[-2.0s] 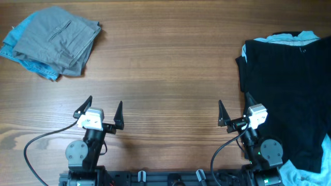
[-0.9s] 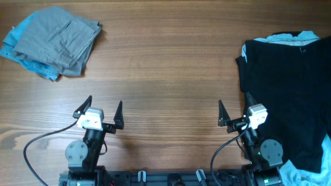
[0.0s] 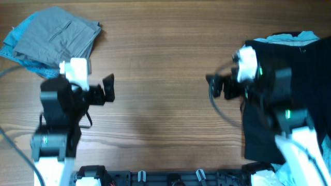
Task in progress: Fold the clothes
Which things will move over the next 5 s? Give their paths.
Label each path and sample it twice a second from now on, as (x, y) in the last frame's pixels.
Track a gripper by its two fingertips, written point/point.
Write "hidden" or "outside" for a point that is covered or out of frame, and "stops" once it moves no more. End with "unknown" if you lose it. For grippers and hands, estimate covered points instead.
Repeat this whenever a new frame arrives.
black shorts: (291, 102) (291, 102) (291, 102) (293, 103) (254, 103) (216, 103) (207, 103) (207, 103) (207, 103) (200, 101) (166, 95)
robot's left gripper: (83, 74)/(112, 76) (95, 67)/(122, 70) (100, 69)/(125, 70) (100, 71)/(125, 72) (91, 68)/(120, 73) (68, 62)/(103, 65) (154, 72)/(166, 79) (159, 79)/(164, 83) (103, 71)/(103, 71) (148, 74)/(160, 82) (137, 77)/(137, 77)
robot's right gripper: (207, 76)/(231, 69) (241, 59)/(255, 64) (251, 66)/(258, 67) (266, 58)/(267, 58) (261, 41)/(261, 41) (141, 88)/(157, 74) (213, 40)/(235, 44) (211, 45)/(232, 49) (213, 51)/(235, 55) stops

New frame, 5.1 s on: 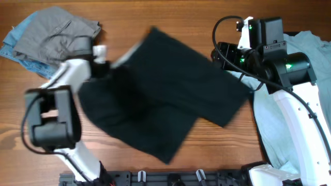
black shorts: (159, 94) (147, 95) (134, 92) (120, 85) (120, 85) (120, 85) (132, 84) (148, 83) (163, 82) stops
robot's left gripper: (109, 74)/(109, 74) (107, 57)/(107, 57) (143, 60)/(143, 60) (103, 50)/(110, 49) (80, 45)/(96, 46) (82, 51)/(97, 51) (82, 52)/(97, 52) (117, 59)/(117, 59) (98, 59)/(99, 58) (116, 57)/(117, 57) (116, 63)/(119, 63)
robot's right gripper: (212, 54)/(235, 58) (215, 65)/(233, 70) (214, 63)/(237, 69) (191, 76)/(208, 75) (164, 92)/(179, 85) (160, 101)/(167, 96) (219, 104)/(219, 103) (222, 89)/(223, 89) (219, 102)/(236, 103) (232, 69)/(232, 69) (250, 75)/(254, 77)

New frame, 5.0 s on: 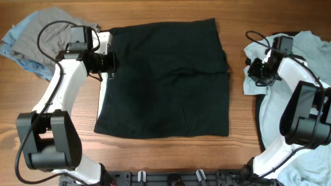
black shorts: (163, 82) (163, 82) (163, 82) (163, 82) (163, 82) (165, 81) (172, 79) (173, 79) (173, 78) (171, 74) (168, 75)
robot's left gripper: (116, 63)/(119, 63) (98, 83)/(104, 82) (91, 81)/(98, 80) (88, 83)/(102, 79) (78, 100)/(86, 95) (80, 105)/(89, 99) (111, 131)/(119, 124) (114, 137)/(121, 128) (122, 141)/(130, 130) (115, 130)/(115, 130) (89, 113)/(89, 113)
robot's right gripper: (250, 75)/(254, 77) (243, 85)/(255, 92) (231, 83)/(231, 83) (253, 70)/(267, 78) (231, 128)/(235, 133) (223, 134)/(223, 134) (242, 116)/(242, 116) (243, 114)/(243, 114) (243, 113)/(243, 113) (247, 110)/(247, 110) (255, 71)/(256, 71)

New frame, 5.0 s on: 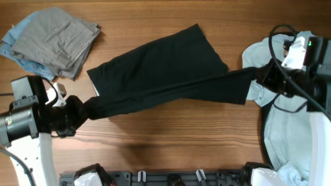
black shorts: (168, 75) (158, 72) (160, 76) (166, 82) (169, 86) (169, 85) (169, 85) stops
robot's left gripper: (89, 113)/(89, 113) (82, 85)/(82, 85) (82, 98)/(95, 90) (93, 117)/(93, 117) (89, 80)/(99, 76) (90, 60)/(104, 58) (113, 56)/(113, 56) (112, 56)/(112, 56) (111, 56)/(111, 56) (108, 58)/(108, 58) (94, 61)/(94, 61)
robot's right gripper: (255, 71)/(256, 71) (212, 27)/(212, 27) (222, 58)/(241, 65) (226, 99)/(226, 99) (220, 62)/(234, 64) (219, 53)/(228, 54) (219, 59)/(231, 61) (224, 55)/(226, 55) (218, 52)/(233, 52) (223, 56)/(223, 56) (221, 43)/(221, 43)

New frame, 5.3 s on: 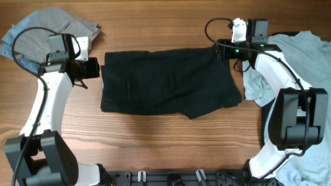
black shorts: (169, 82) (169, 82) (167, 83) (164, 85) (162, 87) (169, 88) (176, 90) (177, 93) (139, 90) (151, 93) (162, 96)
robot's left gripper: (92, 67)/(99, 67) (112, 102)/(115, 101) (101, 100)/(101, 100) (102, 101)/(102, 101) (90, 96)/(103, 88) (88, 95)/(105, 88) (108, 87)/(123, 84) (127, 97)/(127, 97) (103, 65)/(104, 65) (165, 80)/(166, 80) (176, 95)/(188, 94)
robot's right gripper: (213, 48)/(228, 47) (216, 87)/(226, 91) (216, 104)/(231, 113) (227, 106)/(232, 109) (219, 89)/(219, 89) (226, 110)/(226, 110) (232, 108)/(233, 108) (233, 107)/(233, 107) (238, 96)/(240, 98) (238, 96)/(240, 97) (235, 94)/(243, 98)

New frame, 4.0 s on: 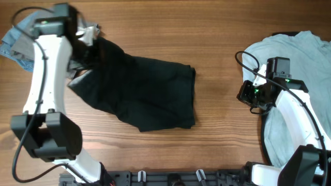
black shorts: (139, 90) (151, 93) (162, 96) (170, 96) (178, 94) (185, 92) (191, 92) (194, 90) (195, 80) (195, 81) (192, 87)
robot's left gripper: (103, 65)/(104, 65) (165, 80)/(166, 80) (176, 95)/(188, 94) (142, 70)/(146, 70) (145, 75)/(149, 75) (173, 106)/(173, 106) (163, 103)/(164, 103) (165, 105)/(165, 105) (157, 61)/(164, 56) (169, 96)/(185, 86) (183, 95)/(184, 94)
robot's right gripper: (238, 96)/(240, 98) (238, 96)/(240, 97) (235, 94)/(243, 98) (196, 82)/(212, 80) (203, 87)/(212, 89) (205, 67)/(205, 67) (219, 90)/(219, 91) (219, 83)/(219, 83) (220, 79)/(220, 79) (217, 90)/(217, 90) (215, 94)/(215, 94)

